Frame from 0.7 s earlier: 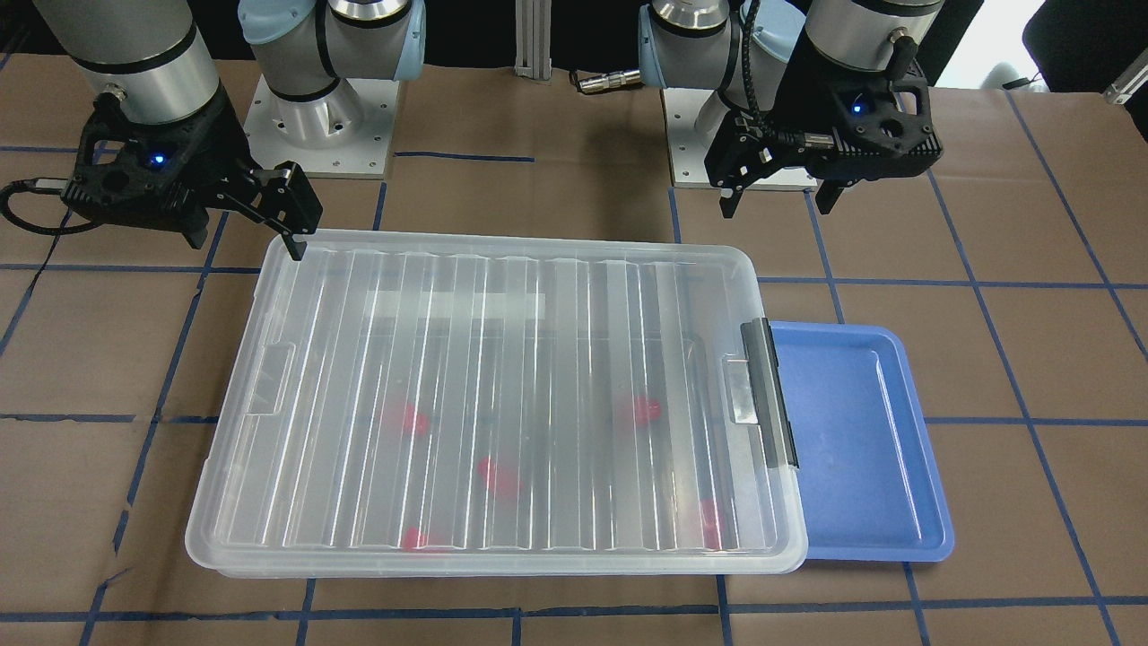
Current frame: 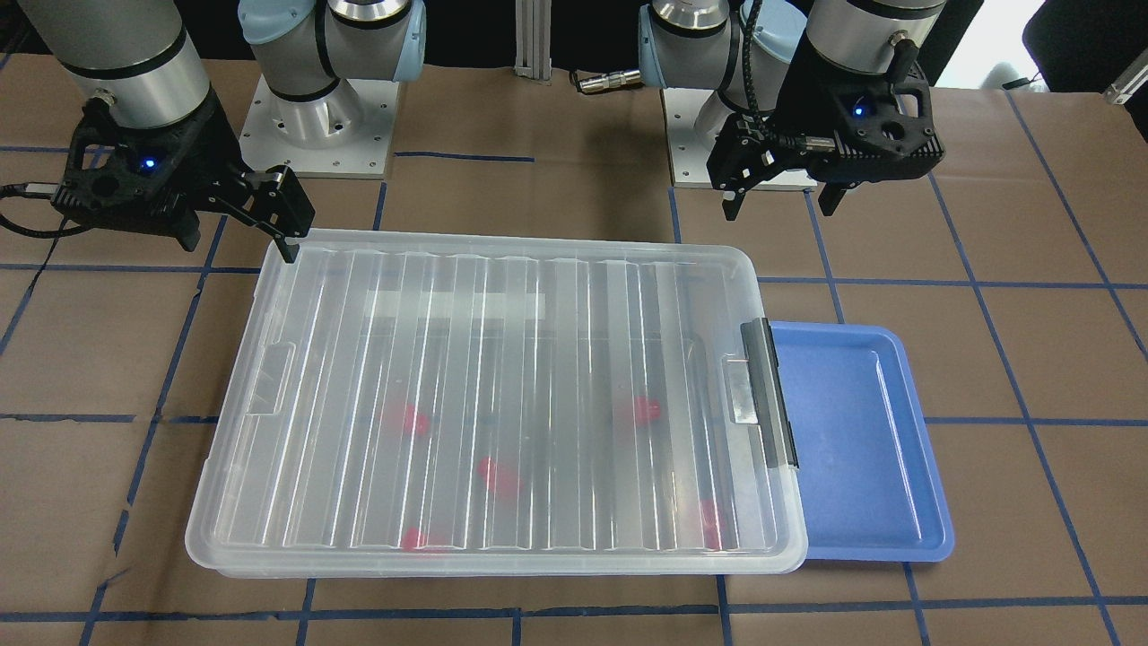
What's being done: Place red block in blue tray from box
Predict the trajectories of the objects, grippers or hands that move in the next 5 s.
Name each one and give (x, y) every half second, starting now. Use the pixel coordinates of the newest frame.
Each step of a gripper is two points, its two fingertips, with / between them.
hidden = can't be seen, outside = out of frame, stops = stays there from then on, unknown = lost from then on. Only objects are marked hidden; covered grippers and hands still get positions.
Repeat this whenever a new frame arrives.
clear ribbed plastic lid: (504, 397) (504, 397) (504, 397) (496, 395) (484, 392) (459, 389) (397, 389) (335, 389) (287, 389) stops
robot's left gripper: (819, 210)/(731, 214) (818, 208)/(731, 212) (818, 208)/(731, 212) (819, 206)/(732, 210) (819, 206)/(732, 209) (819, 206)/(732, 209) (819, 205)/(732, 209) (817, 213)/(728, 209) (790, 248)/(714, 203) (714, 320)/(687, 251) (662, 383)/(649, 318)
robot's right gripper: (289, 256)/(199, 244) (262, 302)/(175, 293) (242, 342)/(161, 334) (257, 346)/(178, 339) (262, 348)/(185, 344) (214, 347)/(133, 345) (127, 337)/(42, 334) (52, 317)/outside (47, 292)/outside (155, 247)/(66, 228) (265, 232)/(175, 215)

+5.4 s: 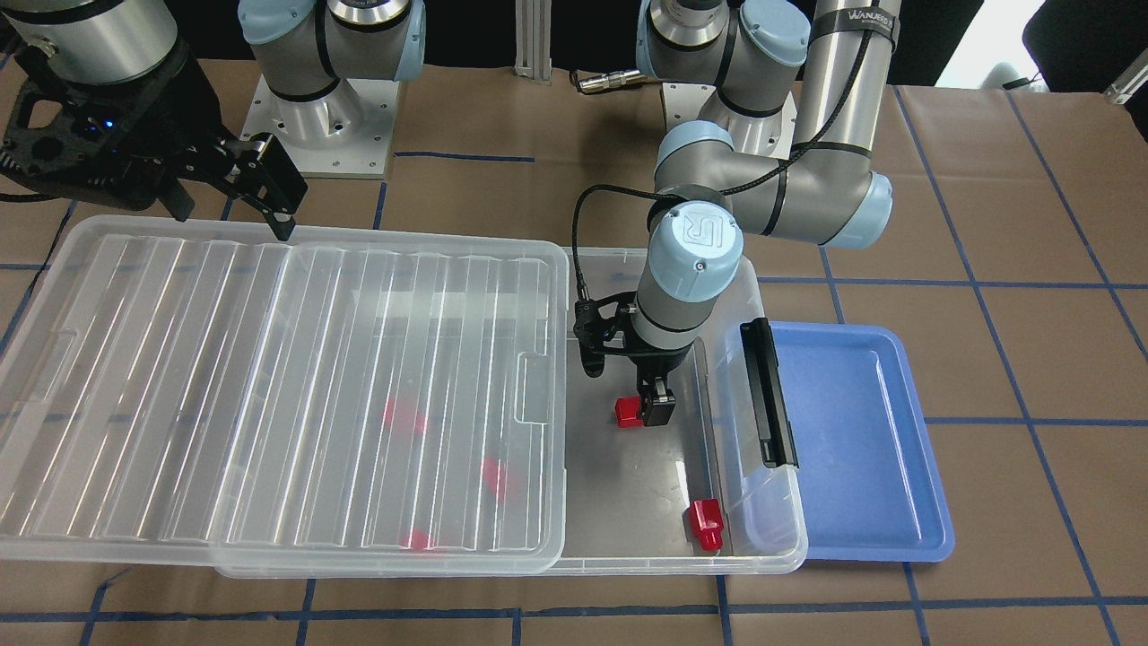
clear ribbed plastic lid: (291, 389) (291, 390) (292, 391) (292, 391) (292, 391) (292, 391) (292, 391) (309, 392) (339, 393) (369, 395) (444, 397)
red block: (637, 411) (638, 408) (639, 404) (668, 391) (764, 353) (818, 360) (846, 397) (835, 412) (830, 415) stops
robot's left gripper: (641, 412)/(631, 352) (632, 426)/(623, 370) (631, 414)/(628, 391) (644, 403)/(639, 379) (739, 359)/(728, 333) (864, 368)/(854, 342) (850, 411)/(844, 388) (825, 430)/(820, 407) (831, 436)/(819, 382) (845, 370)/(819, 302) (863, 286)/(805, 221)
robot's right gripper: (284, 231)/(192, 213) (287, 231)/(194, 213) (287, 232)/(195, 214) (288, 233)/(195, 216) (266, 238)/(170, 222) (115, 246)/(12, 232) outside outside (43, 325)/outside (107, 333)/(30, 331) (189, 339)/(113, 338)

